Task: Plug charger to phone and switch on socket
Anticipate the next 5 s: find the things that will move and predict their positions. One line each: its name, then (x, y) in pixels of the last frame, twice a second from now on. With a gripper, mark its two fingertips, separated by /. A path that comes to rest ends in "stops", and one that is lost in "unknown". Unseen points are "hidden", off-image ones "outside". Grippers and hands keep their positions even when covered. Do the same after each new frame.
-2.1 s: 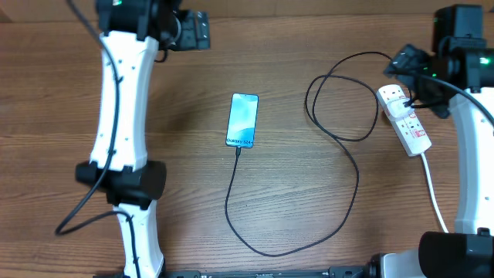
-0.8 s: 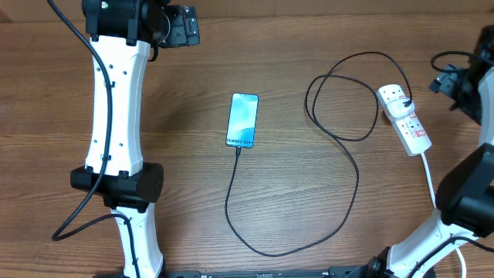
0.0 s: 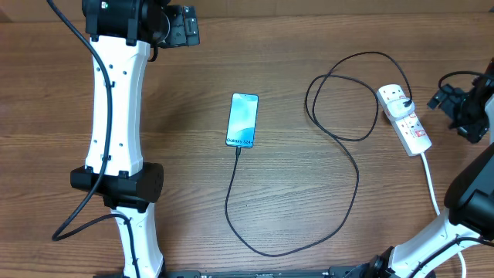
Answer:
robot's right gripper: (432, 107)/(463, 130) (426, 106)/(456, 129) (426, 110)/(456, 133) (421, 113)/(450, 136) (420, 114)/(449, 136) (418, 115)/(446, 137) (417, 114)/(445, 137) (416, 114)/(444, 137) (415, 115)/(443, 138) (413, 117)/(441, 140) (429, 111)/(458, 138)

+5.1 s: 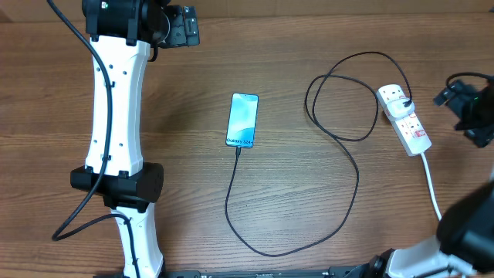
robot's right gripper: (440, 102)/(470, 130) (422, 98)/(461, 126) (419, 142)/(466, 167) (405, 175)/(451, 201) (403, 153)/(450, 172) (364, 162)/(410, 158) (352, 162)/(396, 152) (349, 157)/(393, 148) (344, 159)/(386, 150) (350, 157)/(392, 152) (351, 157)/(393, 152)

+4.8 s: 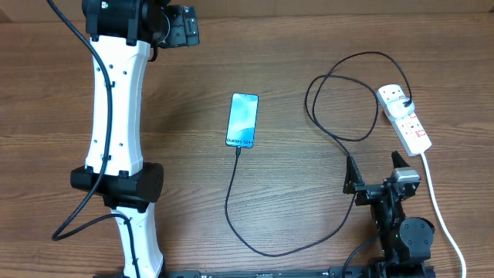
robot's left gripper: (145, 39)/(190, 33) (145, 39)/(190, 33) (145, 39)/(190, 33) (145, 39)/(190, 33) (145, 41)/(190, 36) (159, 63)/(200, 59) (143, 83)/(188, 78) (123, 134)/(168, 126) (113, 152)/(154, 140) (124, 141)/(166, 138) (131, 140)/(174, 146)

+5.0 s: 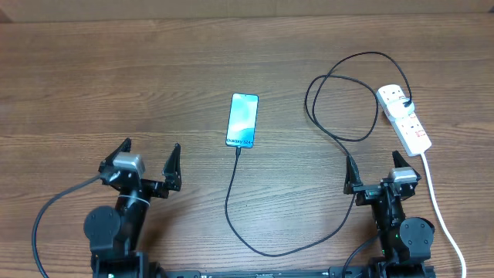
robot's left gripper: (131, 140)/(174, 146) (132, 149)/(175, 155) (129, 156)/(171, 158) (128, 164)/(169, 163) (122, 165)/(165, 163) stops

